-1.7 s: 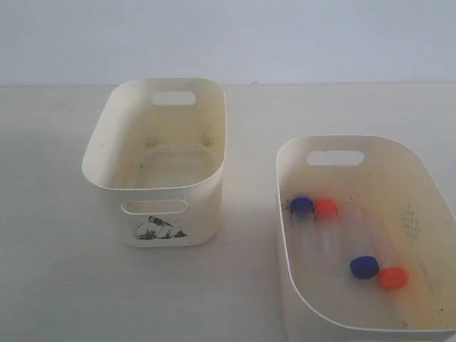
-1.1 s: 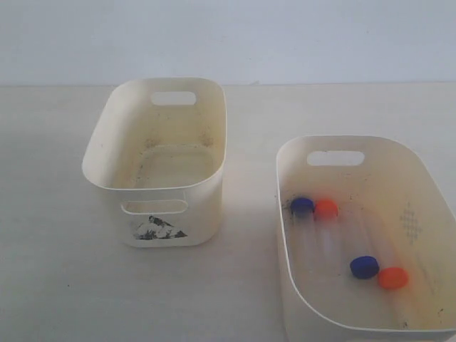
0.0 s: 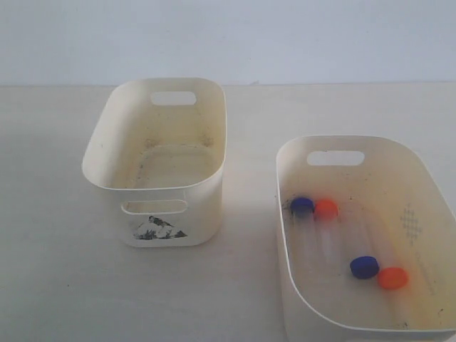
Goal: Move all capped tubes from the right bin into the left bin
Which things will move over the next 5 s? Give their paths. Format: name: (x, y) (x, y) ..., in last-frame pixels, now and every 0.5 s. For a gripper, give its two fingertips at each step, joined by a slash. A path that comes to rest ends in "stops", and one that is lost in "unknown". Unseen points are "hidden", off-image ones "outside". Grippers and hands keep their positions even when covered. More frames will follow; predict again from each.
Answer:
robot's right gripper: outside outside outside outside outside (422, 110)/(423, 110) (369, 88)/(369, 88) (360, 178)/(360, 178) (350, 212)/(351, 212) (342, 224)/(342, 224) (349, 246)/(349, 246)

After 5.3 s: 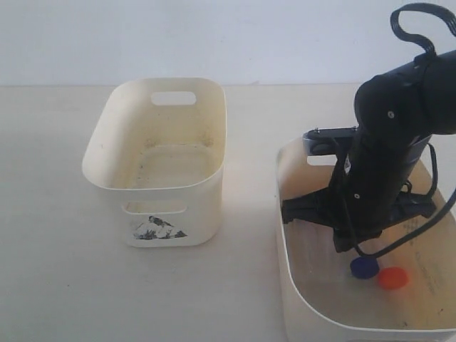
clear tube with blue cap: (358, 241) (358, 241) (358, 241) (358, 241) (357, 242) (355, 243) (357, 244) (346, 215) (315, 142) (251, 88) (195, 89)
clear tube with blue cap: (306, 232) (306, 232) (306, 232) (306, 232) (306, 232) (306, 232) (304, 237) (299, 240) stops
robot's right gripper: (340, 244)/(341, 244) (316, 248)/(369, 241) (324, 247)/(379, 243) (330, 248)/(377, 244) (341, 251)/(381, 248) (339, 264)/(377, 260) (355, 267)/(382, 263) (352, 268)/(383, 263) (357, 194)/(393, 191) (231, 123)/(258, 121) (179, 108)/(204, 106)

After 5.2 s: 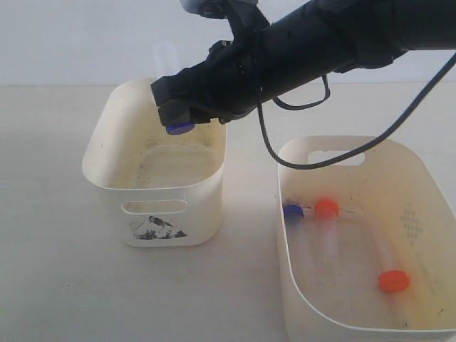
clear tube with blue cap: (172, 89) (175, 77) hidden (188, 165) stops
robot's right gripper: (160, 116)/(185, 113) (162, 103)/(188, 101) (178, 104)/(181, 104) (246, 130)/(246, 129) (356, 172)/(357, 172) (348, 239)/(349, 239) (359, 232)/(360, 233) (341, 223)/(342, 223) (336, 229)/(337, 229) (336, 244)/(337, 244) (339, 252)/(340, 252)

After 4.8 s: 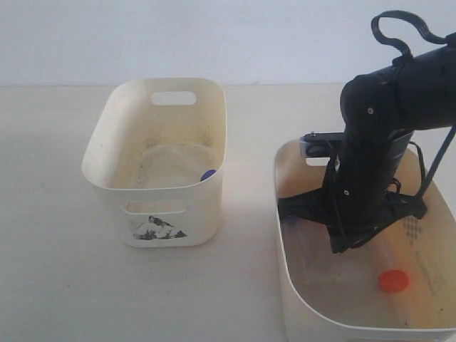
clear tube with orange cap: (328, 232) (328, 232) (328, 232) (328, 232) (329, 233) (329, 235) (329, 226) (286, 200) (219, 188) (166, 179) (169, 178)
robot's right gripper: (335, 245)/(336, 245) (346, 261)/(347, 260) (344, 262)/(345, 262) (316, 252)/(354, 248) (301, 247)/(342, 248) (299, 251)/(339, 252) (313, 261)/(338, 260) (287, 146)/(313, 148) (174, 96)/(202, 93) (182, 90)/(184, 89) (341, 151)/(343, 150)

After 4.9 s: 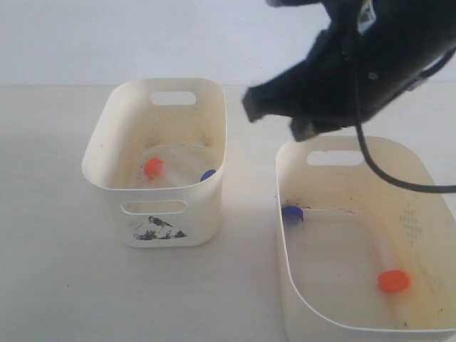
clear tube with blue cap: (296, 241) (296, 241) (296, 241) (296, 241) (296, 241) (296, 241) (296, 241) (298, 240) (300, 240) (309, 240) (320, 239)
robot's right gripper: (300, 134)/(302, 133) (371, 226)/(372, 226) (345, 194)/(346, 195) (337, 215)/(339, 215) (336, 219)/(336, 219) (339, 234)/(340, 234) (324, 246)/(324, 246) (311, 256)/(327, 257) (279, 239)/(335, 248) (277, 237)/(331, 246) (295, 246)/(317, 249)

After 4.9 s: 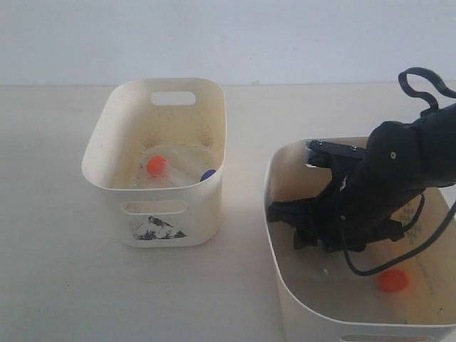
clear tube with orange cap: (172, 177) (172, 177) (172, 177) (172, 177) (174, 174) (178, 169) stops
clear tube with blue cap: (320, 241) (322, 231) (311, 120) (232, 92) (165, 103) (158, 173) stops
robot's right gripper: (291, 246)/(322, 250) (303, 260)/(327, 261) (289, 124)/(315, 128) (229, 50)/(254, 51) (147, 96)/(182, 92) (173, 76)/(173, 76) (355, 147)/(355, 147) (375, 198)/(375, 198) (366, 239)/(366, 239) (363, 252)/(363, 252) (360, 266)/(372, 263)

